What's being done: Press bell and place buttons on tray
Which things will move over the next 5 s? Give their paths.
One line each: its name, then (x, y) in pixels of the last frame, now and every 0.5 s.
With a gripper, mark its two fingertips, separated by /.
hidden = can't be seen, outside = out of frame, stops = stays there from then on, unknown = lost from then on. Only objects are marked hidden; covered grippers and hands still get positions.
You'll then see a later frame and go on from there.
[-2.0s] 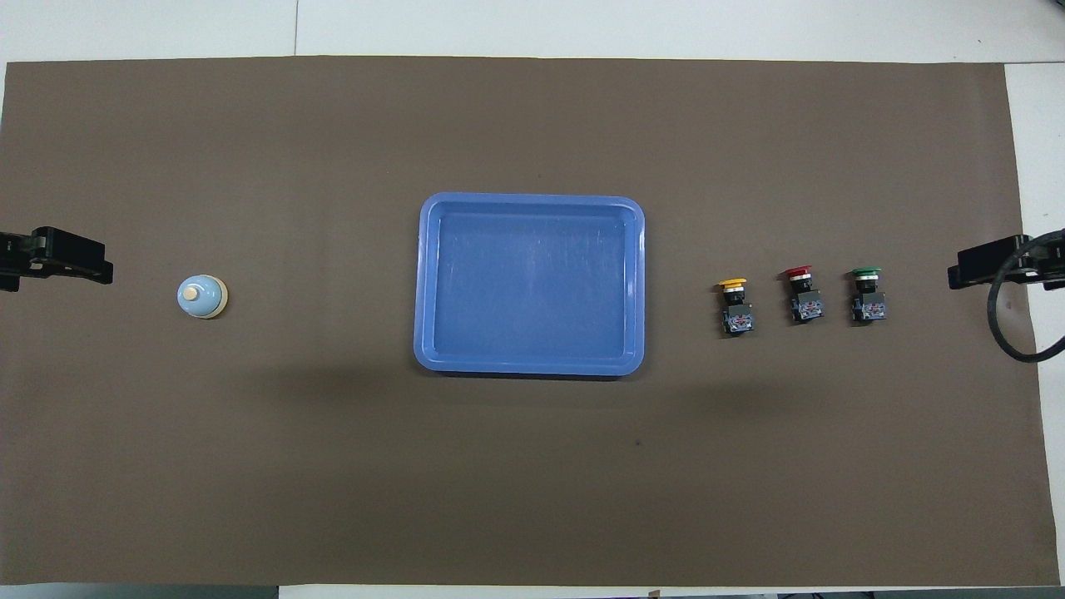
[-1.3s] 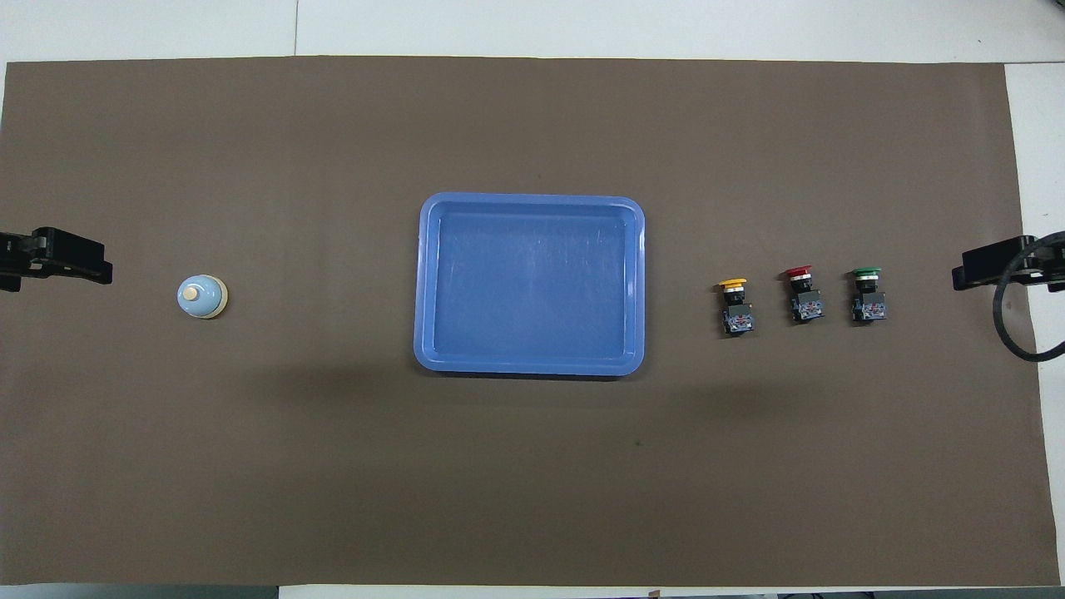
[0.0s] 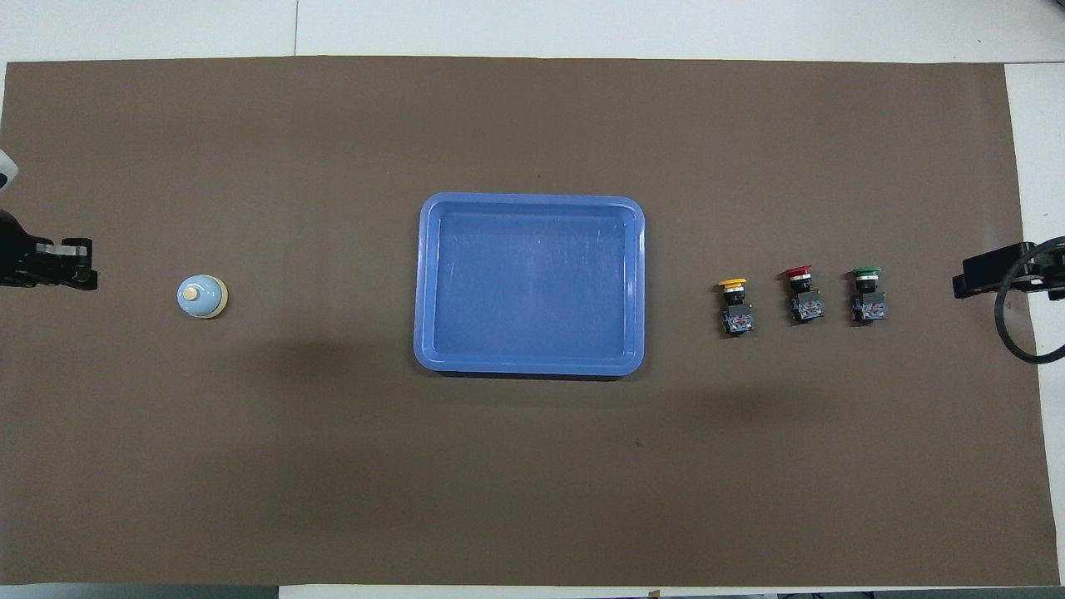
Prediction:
robot's left gripper: (93, 280)/(92, 280) (141, 282)/(140, 282) (169, 284)/(168, 284) (187, 287)/(186, 287) (192, 286)/(191, 286) (171, 278)/(170, 278) (161, 271)/(121, 276) (135, 276)/(58, 286) (117, 296)/(35, 307) (127, 296)/(45, 305) (138, 301)/(57, 308)
robot's right gripper: (1053, 288)/(963, 286) (1050, 290)/(961, 289) (1044, 295)/(956, 294) (1041, 302)/(953, 301) (1040, 303)/(952, 302) (1055, 288)/(972, 285) (997, 250)/(927, 254) (924, 275)/(864, 281) (914, 297)/(856, 304) (903, 302)/(854, 307) (890, 299)/(865, 302)

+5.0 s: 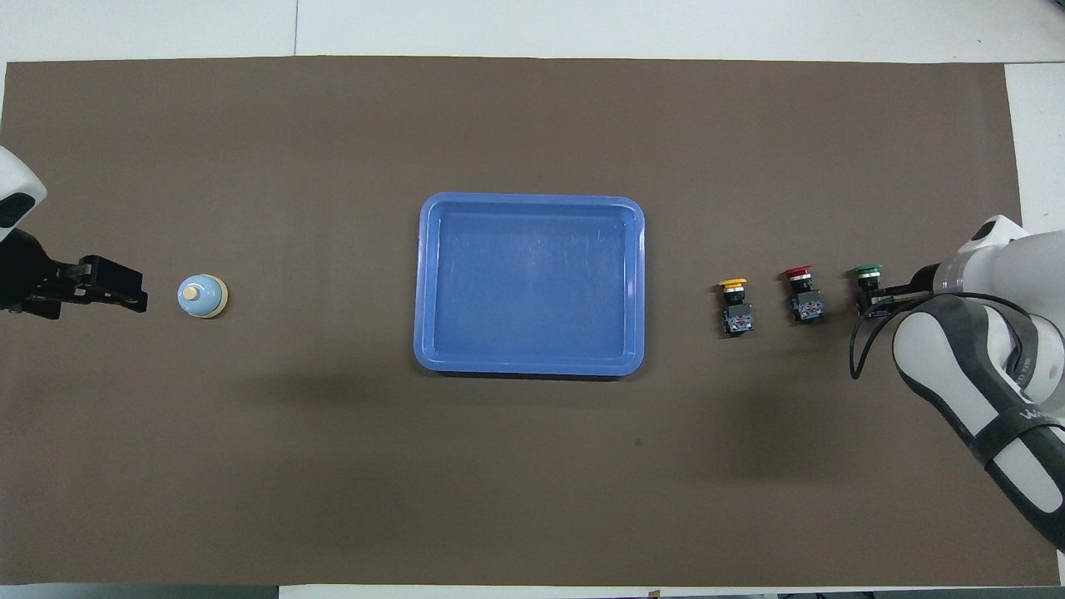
green push button: (870, 293) (870, 274) (667, 273) (615, 308) (604, 305) stops
red push button: (804, 295) (804, 295) hidden (804, 295) (804, 295) hidden hidden (804, 295) (804, 293) (735, 269) (616, 243)
robot's right gripper: (890, 299)/(866, 301) (900, 269)/(872, 272) (691, 284)/(662, 284) (631, 320)/(605, 319) (618, 313)/(591, 312) (679, 283)/(617, 283) (818, 262)/(758, 272) (834, 286)/(785, 297) (822, 294)/(799, 299) (791, 245)/(764, 249) (578, 269)/(551, 272)

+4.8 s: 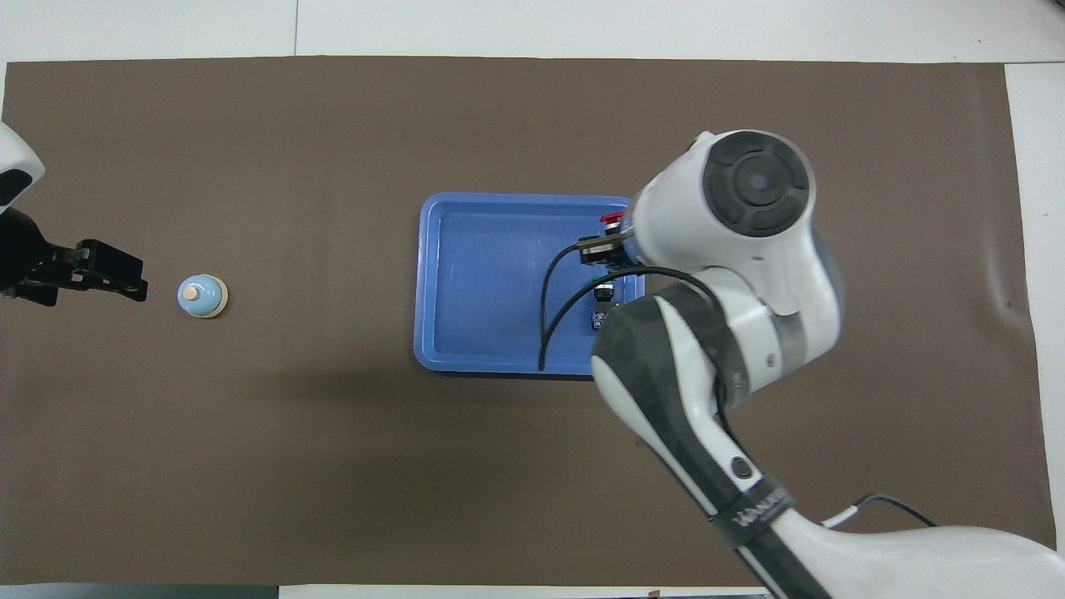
red push button: (616, 243) hidden hidden (524, 286) (524, 286) (524, 286) (524, 286) (524, 286) (524, 286) hidden (524, 286)
yellow push button: hidden (735, 306) (735, 306) hidden (735, 306) (735, 306) (735, 306) (725, 305) (660, 252) hidden hidden
robot's right gripper: (634, 251)/(605, 255) (534, 283)/(508, 285) (539, 289)/(512, 290) (601, 272)/(538, 272) (734, 263)/(673, 266) (780, 299)/(723, 306) (764, 313)/(709, 322) (736, 330)/(711, 333) (675, 275)/(648, 279) (522, 286)/(494, 289) (472, 312)/(445, 312)

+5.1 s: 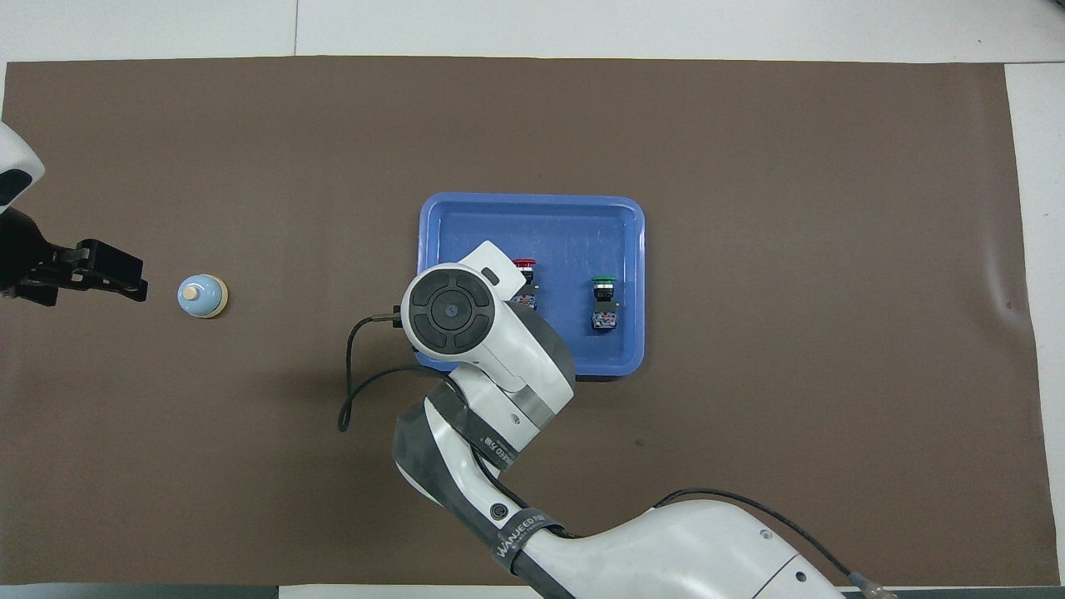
robot's right gripper: (463, 317)/(436, 317) (469, 311)/(443, 311) (484, 312)/(430, 311) (527, 283)/(462, 279) (719, 260)/(643, 267) (876, 279)/(796, 293) (984, 289)/(896, 297) (1040, 285)/(945, 291) (1046, 275)/(952, 277) stops

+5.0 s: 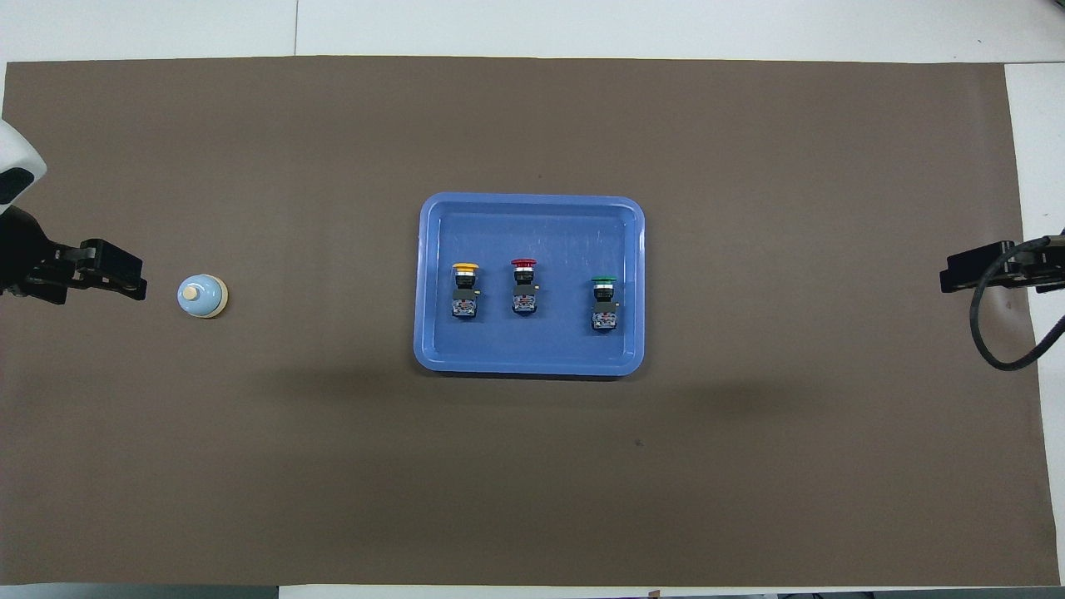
robot's left gripper: (137, 290)/(58, 295) (116, 293)/(112, 293) (171, 284)/(170, 284) (180, 277)/(179, 277) (183, 282)/(182, 282) (187, 283)/(186, 283) (175, 280)/(173, 281) (131, 277)/(79, 286) (127, 307)/(45, 317) (149, 308)/(69, 315) (151, 289)/(68, 294)

